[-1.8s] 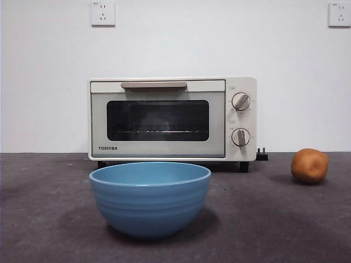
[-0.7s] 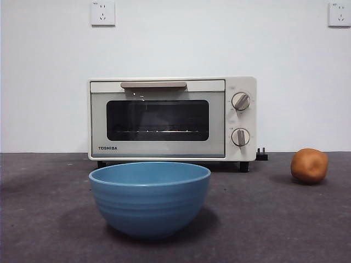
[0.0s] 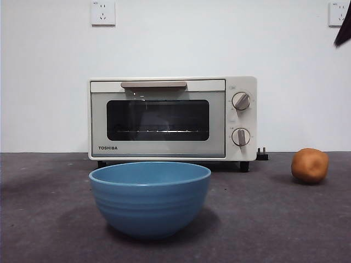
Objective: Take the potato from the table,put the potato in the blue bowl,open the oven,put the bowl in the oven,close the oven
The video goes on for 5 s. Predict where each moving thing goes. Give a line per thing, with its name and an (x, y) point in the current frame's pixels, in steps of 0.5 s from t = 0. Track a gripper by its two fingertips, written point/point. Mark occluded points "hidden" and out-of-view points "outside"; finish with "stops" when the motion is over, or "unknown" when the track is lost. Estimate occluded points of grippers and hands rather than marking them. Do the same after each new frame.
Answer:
brown potato: (310, 166) (310, 166) (310, 166) (307, 166) (314, 152) (325, 98) (264, 50) (178, 110) (156, 162) (154, 175) (150, 188)
right gripper: (335, 44)/(337, 47) (319, 107)/(330, 111) (293, 144)/(348, 162) (289, 159)/(334, 172) (294, 155)/(332, 163) (301, 103)/(347, 105) (234, 53)/(294, 56) (146, 116)/(208, 116) (124, 173)/(186, 167) (123, 155)/(184, 158) (121, 126)/(183, 140)

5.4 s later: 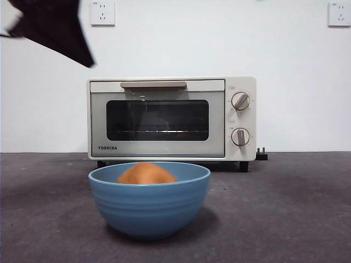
oven door with glass window: (158, 119) (158, 119) (158, 119) (158, 119) (158, 119) (155, 121) (151, 135) (146, 156) (146, 160) stops
left gripper: (92, 66)/(93, 65) (126, 58)/(127, 57) (135, 64)/(136, 62) (135, 81)/(137, 79) (139, 83)/(140, 81) (135, 90)/(137, 88) (125, 125)/(127, 123) (113, 172)/(116, 170) (91, 160)/(94, 159) outside outside

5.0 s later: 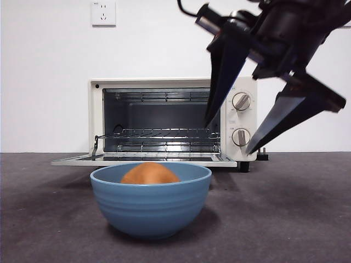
brown potato: (149, 188) (149, 188) (150, 179) (147, 112) (167, 97) (169, 104) (180, 114) (177, 115) (174, 115) stops
blue bowl: (150, 199) (150, 199) (152, 190) (150, 122) (168, 102) (167, 108) (174, 117) (175, 119) (173, 120) stops
right gripper: (206, 127)/(247, 154) (192, 158)/(236, 170) (202, 178)/(214, 186) (193, 116)/(195, 124) (198, 98)/(200, 104) (190, 109)/(193, 114) (193, 118)/(196, 123) (187, 114)/(198, 123) (184, 100)/(197, 108) (188, 67)/(203, 74) (196, 26)/(214, 32)

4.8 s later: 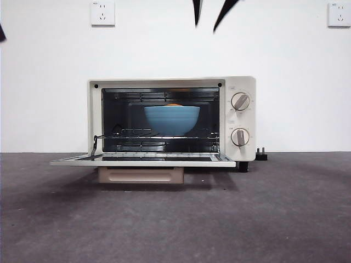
oven door with glass window: (145, 161) (145, 161) (145, 161) (145, 161) (145, 161) (146, 161) (147, 159) (153, 128) (159, 118) stops
left gripper: (3, 41)/(5, 39) (20, 90)/(25, 87) (36, 116)/(39, 113) (40, 177)/(44, 174) (52, 178)/(55, 175) (51, 176)/(54, 173) (56, 171)/(58, 168) (78, 128)/(80, 126) (94, 77)/(95, 76) (68, 28)/(70, 27) outside

